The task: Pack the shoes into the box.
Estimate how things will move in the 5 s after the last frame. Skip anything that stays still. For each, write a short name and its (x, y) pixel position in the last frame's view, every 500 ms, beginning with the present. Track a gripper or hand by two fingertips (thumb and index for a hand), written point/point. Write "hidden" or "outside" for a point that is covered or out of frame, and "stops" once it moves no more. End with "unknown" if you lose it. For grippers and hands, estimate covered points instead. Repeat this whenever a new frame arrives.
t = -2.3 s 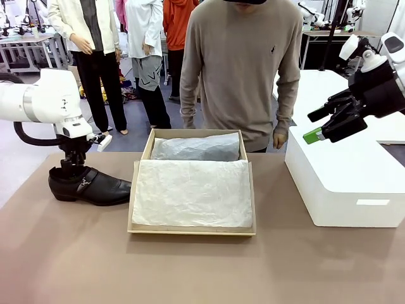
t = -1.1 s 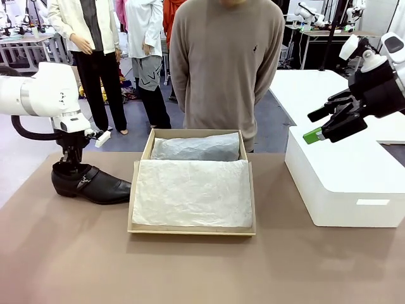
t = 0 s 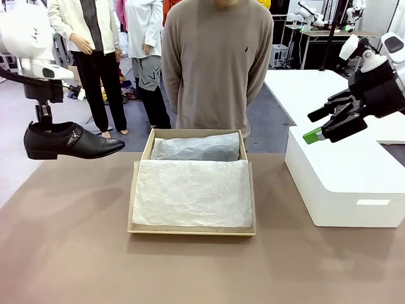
black leather shoe: (71, 142) (72, 140) (74, 138) (79, 132) (83, 126) (88, 121) (95, 115) (112, 105) (127, 104) (139, 105) (152, 105)
robot's left gripper: (47, 142)/(47, 142) (50, 138)/(50, 137) (50, 139)/(50, 139) (53, 127)/(52, 127) (70, 120)/(69, 120) (70, 125)/(69, 125) (79, 118)/(78, 118) (104, 110)/(102, 110) (123, 108)/(122, 108) (122, 110)/(120, 110) (145, 108)/(143, 108)

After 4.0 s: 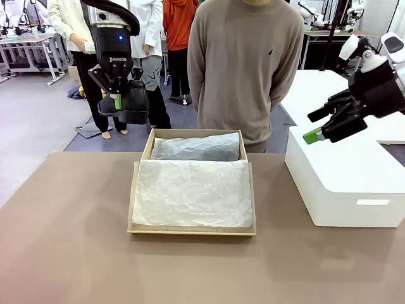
black leather shoe: (127, 104) (139, 105) (152, 105) (163, 107) (168, 110) (172, 114) (187, 119) (199, 125) (198, 129) (200, 131) (202, 133)
robot's left gripper: (123, 108)/(122, 108) (122, 110)/(120, 110) (145, 108)/(143, 108) (180, 112)/(180, 112) (189, 119)/(189, 120) (189, 119)/(188, 120) (207, 126)/(207, 126) (222, 130)/(222, 131) (222, 135)/(222, 135) (222, 136)/(222, 137) (225, 138)/(225, 139)

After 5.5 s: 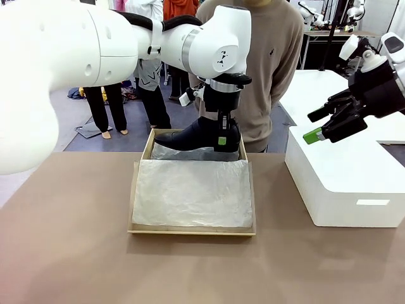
black leather shoe: (201, 136) (200, 142) (199, 148) (201, 150) (202, 158) (201, 166) stops
white tissue paper sheet: (192, 193) (192, 193) (192, 193) (192, 193) (193, 188) (194, 181) stops
robot's left gripper: (223, 141)/(223, 142) (221, 148)/(221, 149) (221, 154)/(221, 155) (225, 157)/(225, 158) (225, 153)/(226, 157) (220, 131)/(222, 143) (211, 121)/(214, 136) (216, 120)/(218, 135) (216, 120)/(218, 135) (207, 98)/(196, 113) (194, 96)/(168, 107)

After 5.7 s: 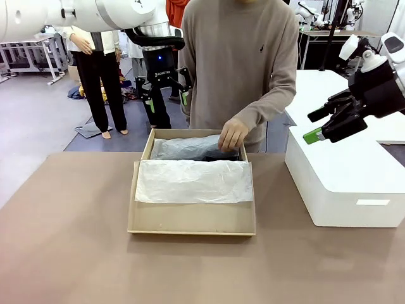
black leather shoe: (201, 166) (201, 166) (195, 152) (196, 161) (197, 164) (197, 164) hidden hidden hidden hidden hidden
white tissue paper sheet: (194, 181) (194, 181) (194, 181) (194, 181) (194, 181) (194, 181) (191, 175) (195, 148) (195, 144) (195, 150) (196, 151)
hand on the left: outside outside outside outside (204, 103)/(208, 111) (207, 155)/(208, 170) (214, 175)/(211, 192) (214, 133)/(216, 141) (204, 121)/(199, 130) (177, 139)/(170, 144) (191, 125)/(186, 131)
hand on the right: (223, 144)/(219, 148) (216, 158)/(211, 161) (209, 146)/(204, 151) (212, 154)/(209, 159) (215, 150)/(213, 158) (219, 144)/(217, 152) (233, 137)/(228, 143) (235, 125)/(230, 131) (225, 125)/(221, 129) (224, 135)/(221, 139) (248, 119)/(245, 128)
robot's left gripper: (184, 105)/(156, 111) (183, 104)/(155, 109) (154, 98)/(131, 98) (117, 105)/(112, 100) (117, 105)/(112, 100) (117, 105)/(112, 100) (104, 109)/(109, 99) (102, 112)/(108, 104) (100, 112)/(101, 110) (90, 112)/(90, 112) (93, 112)/(93, 112)

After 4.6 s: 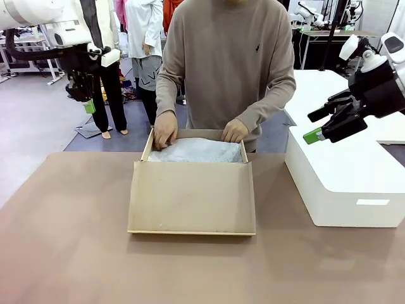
hand on the left: (171, 143)/(164, 148) (195, 120)/(191, 126) (207, 129)/(203, 134) (206, 130)/(203, 135) outside outside outside outside outside outside outside
hand on the right: (225, 137)/(222, 142) (254, 115)/(251, 124) (266, 137)/(265, 143) (268, 146)/(269, 149) outside outside outside outside outside outside outside
robot's left gripper: (91, 112)/(91, 112) (94, 114)/(94, 114) (90, 126)/(90, 126) (93, 136)/(93, 136) (95, 136)/(95, 136) (97, 139)/(97, 139) (103, 153)/(103, 153) (113, 163)/(113, 163) (115, 163)/(115, 163) (115, 163)/(115, 163) (119, 163)/(119, 163)

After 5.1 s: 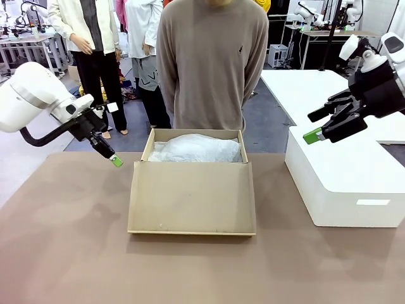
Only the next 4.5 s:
cardboard shoebox lid: (192, 198) (192, 198) (192, 198) (192, 198) (192, 198) (192, 198) (192, 198) (192, 193) (193, 183) (194, 161)
robot's left gripper: (121, 165)/(121, 165) (125, 176)/(125, 176) (128, 183)/(128, 183) (130, 188)/(130, 188) (134, 190)/(134, 190) (138, 192)/(138, 192) (140, 193)/(140, 193) (141, 192)/(141, 192) (141, 183)/(141, 183) (143, 165)/(143, 165)

